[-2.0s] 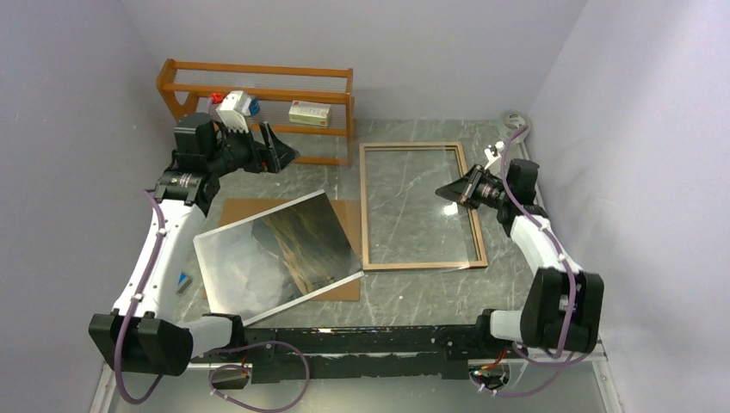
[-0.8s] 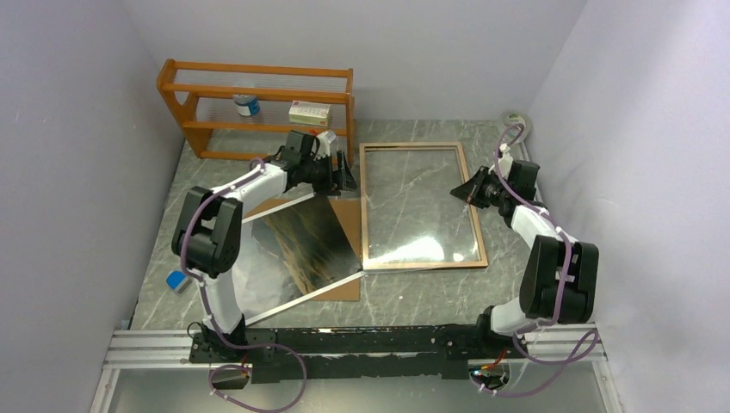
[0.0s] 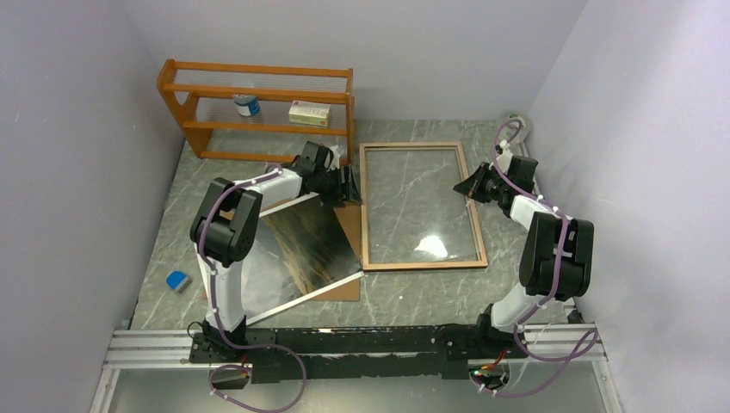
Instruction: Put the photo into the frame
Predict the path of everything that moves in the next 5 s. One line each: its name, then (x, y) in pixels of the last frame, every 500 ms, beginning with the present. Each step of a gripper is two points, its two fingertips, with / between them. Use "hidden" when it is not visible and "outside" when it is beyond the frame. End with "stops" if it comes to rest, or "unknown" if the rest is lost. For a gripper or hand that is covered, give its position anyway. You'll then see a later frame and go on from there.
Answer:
clear plastic pane: (419, 202) (419, 201) (416, 201) (411, 187) (404, 176) (407, 185) (411, 189) (414, 194) (417, 198) (415, 194) (415, 192)
robot's right gripper: (456, 188)/(456, 188) (453, 186)/(455, 186) (449, 187)/(449, 188) (447, 168)/(447, 168) (438, 155)/(438, 155) (435, 171)/(435, 171) (443, 171)/(443, 171) (443, 178)/(443, 178) (450, 183)/(450, 183) (449, 175)/(449, 175) (443, 171)/(443, 171)

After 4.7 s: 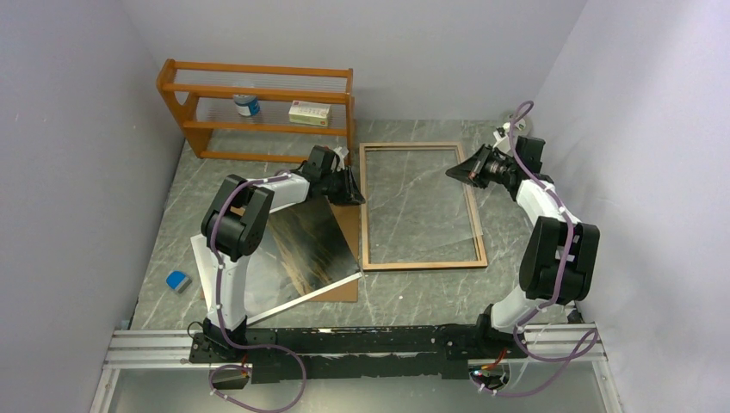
robot's right gripper: (447, 172)/(447, 172) (442, 171)/(442, 171) (443, 176)/(443, 176) (443, 189)/(445, 190) (443, 188)/(444, 188) (440, 186)/(447, 190) (437, 191)/(452, 201) (445, 191)/(449, 194) (447, 183)/(450, 185) (446, 175)/(448, 176) (438, 174)/(450, 182)

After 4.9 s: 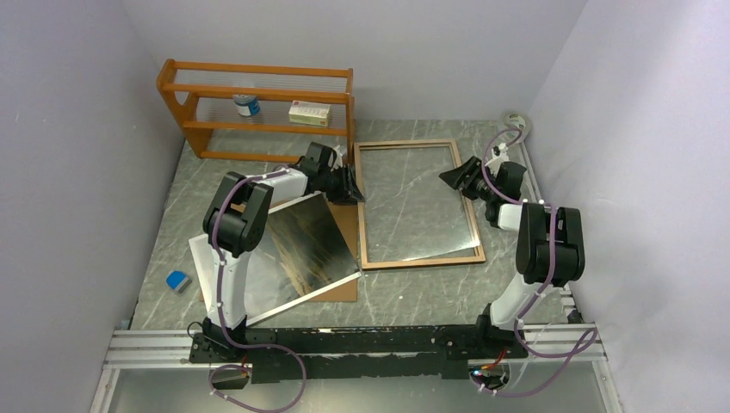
clear plastic pane: (414, 199) (414, 200) (414, 202) (416, 205) (420, 209) (424, 214) stops
wooden picture frame: (414, 202) (414, 202) (414, 202) (416, 205) (420, 209) (424, 214) stops
robot's left gripper: (357, 204)/(364, 201) (356, 204)/(365, 200) (356, 204)/(367, 199) (355, 204)/(367, 199) (358, 208)/(367, 205) (365, 219)/(376, 216) (327, 213)/(350, 212) (271, 244)/(293, 235) (250, 233)/(272, 220) (238, 225)/(260, 211) (244, 226)/(259, 215)
robot's right gripper: (440, 175)/(450, 181) (437, 175)/(457, 186) (453, 175)/(477, 188) (454, 189)/(479, 203) (453, 209)/(476, 223) (464, 220)/(488, 236) (421, 208)/(445, 220) (335, 238)/(358, 237) (299, 309)/(312, 282) (281, 309)/(283, 279) (280, 304)/(279, 278)

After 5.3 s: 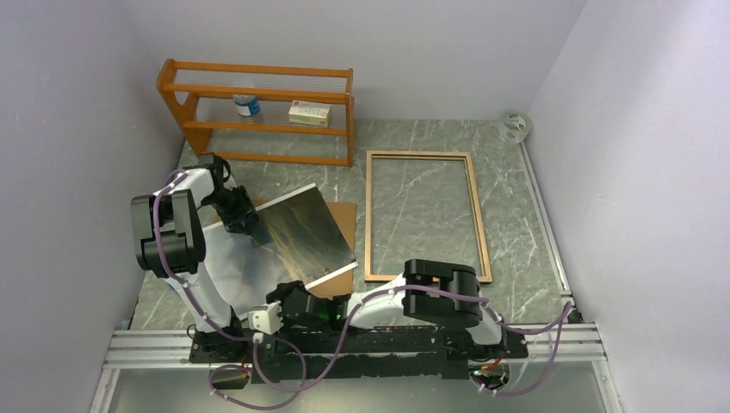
landscape photo print: (267, 248) (267, 246) (267, 245) (267, 245) (267, 244) (267, 244) (268, 239) (268, 234) (269, 208) (289, 181) (348, 165)
robot's left gripper: (249, 233)/(261, 225) (250, 234)/(263, 227) (251, 235)/(263, 227) (252, 236)/(262, 229) (252, 236)/(263, 230) (253, 237)/(263, 230) (239, 214)/(257, 204) (193, 146)/(223, 132) (174, 122)/(211, 109) (170, 103)/(212, 102) (204, 106)/(236, 104)
robot's right gripper: (280, 301)/(278, 285) (279, 296)/(276, 280) (276, 303)/(272, 279) (270, 290)/(268, 279) (273, 290)/(270, 278) (276, 280)/(274, 275) (275, 270)/(275, 270) (268, 246)/(268, 246) (265, 207)/(265, 207) (285, 188)/(285, 188) (397, 160)/(397, 160)

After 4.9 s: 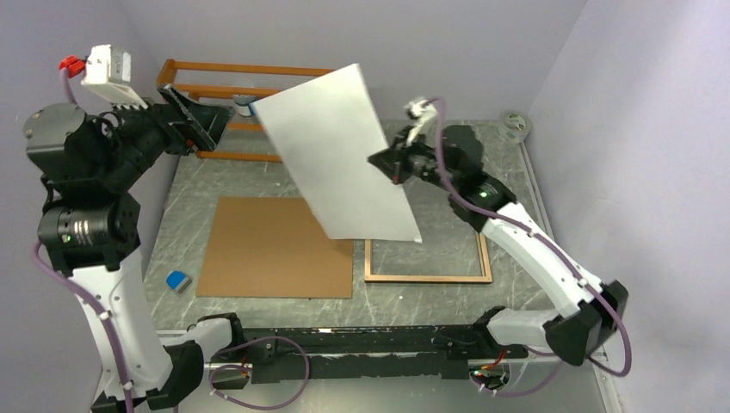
landscape photo print: (338, 159) (391, 195) (427, 213) stops
robot's left gripper: (197, 106)/(231, 105) (225, 132)/(251, 127) (238, 160)/(263, 152) (243, 161)/(268, 153) (244, 164)/(268, 155) (241, 166)/(266, 158) (233, 193)/(260, 180) (207, 205)/(229, 185) (198, 214)/(216, 192) (197, 223)/(215, 201) (197, 226)/(216, 205)
robot's right gripper: (370, 157)/(370, 157) (449, 196)/(449, 196) (456, 192)/(456, 192) (451, 199)/(451, 199) (447, 201)/(452, 202) (454, 190)/(480, 196) (429, 170)/(455, 175) (353, 202)/(373, 210) (334, 212)/(354, 219) (336, 217)/(357, 223) (333, 222)/(355, 227)

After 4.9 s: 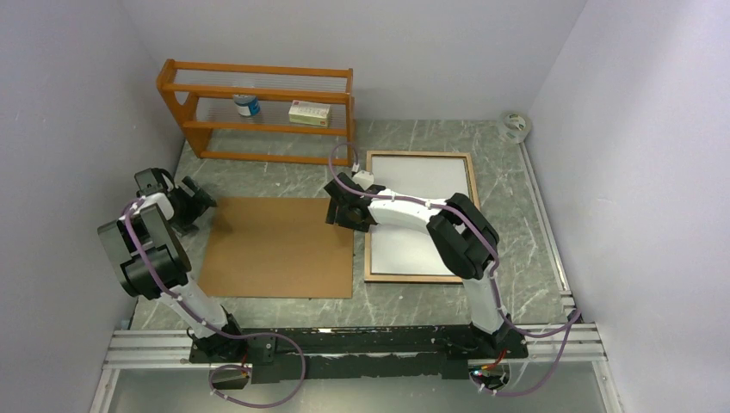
brown backing board: (278, 246) (276, 244) (283, 237) (307, 238) (325, 244) (329, 246) (330, 246) (327, 239) (326, 234) (326, 223) (327, 198)
robot's left gripper: (197, 226)/(216, 205) (210, 216)/(221, 198) (213, 214)/(222, 196) (241, 219)/(248, 202) (254, 227)/(262, 208) (256, 230)/(263, 210) (258, 230)/(264, 214) (258, 226)/(263, 214) (259, 222)/(265, 211) (247, 218)/(259, 197) (250, 197)/(262, 181)
robot's right gripper: (333, 222)/(355, 227) (329, 220)/(348, 225) (330, 200)/(347, 205) (364, 201)/(380, 207) (379, 203)/(397, 212) (379, 204)/(400, 213) (379, 209)/(399, 217) (381, 206)/(393, 213) (370, 206)/(372, 207) (373, 201)/(373, 201) (379, 175)/(379, 175)

